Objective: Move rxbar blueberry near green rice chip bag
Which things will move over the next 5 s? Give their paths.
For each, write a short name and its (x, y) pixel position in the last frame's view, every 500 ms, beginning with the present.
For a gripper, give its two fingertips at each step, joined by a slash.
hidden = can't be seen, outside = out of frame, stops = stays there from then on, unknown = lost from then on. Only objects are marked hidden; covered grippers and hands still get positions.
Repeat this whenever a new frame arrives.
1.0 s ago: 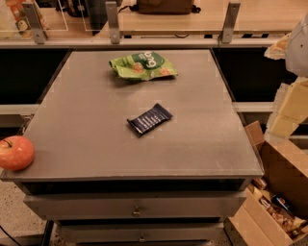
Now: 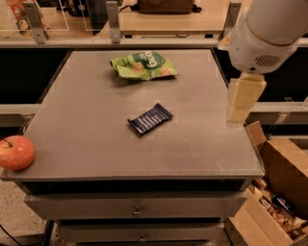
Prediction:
dark blue rxbar blueberry bar: (150, 120) (150, 120) (150, 120) (150, 120) (150, 120) (150, 120) (150, 120) (150, 120) (158, 124) (154, 122) (154, 114)
robot gripper: (233, 126)/(219, 49) (215, 126)/(192, 58) (196, 125)/(165, 66) (188, 128)/(145, 79) (181, 130)/(132, 88) (178, 134)/(127, 95) (171, 135)/(129, 102) (163, 136)/(134, 109) (161, 134)/(147, 117) (158, 130)/(147, 115) (158, 121)/(149, 108)

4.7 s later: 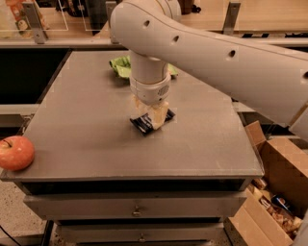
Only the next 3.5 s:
dark blue rxbar blueberry bar: (153, 121) (155, 110) (158, 99) (163, 89) (170, 80) (175, 74) (176, 75) (176, 81)
robot gripper: (156, 129)/(147, 114) (159, 118)/(151, 104) (161, 107)/(154, 94) (165, 96)/(159, 84) (170, 87)/(167, 75) (174, 82)/(172, 69) (174, 83)/(173, 70) (175, 86)/(172, 70)

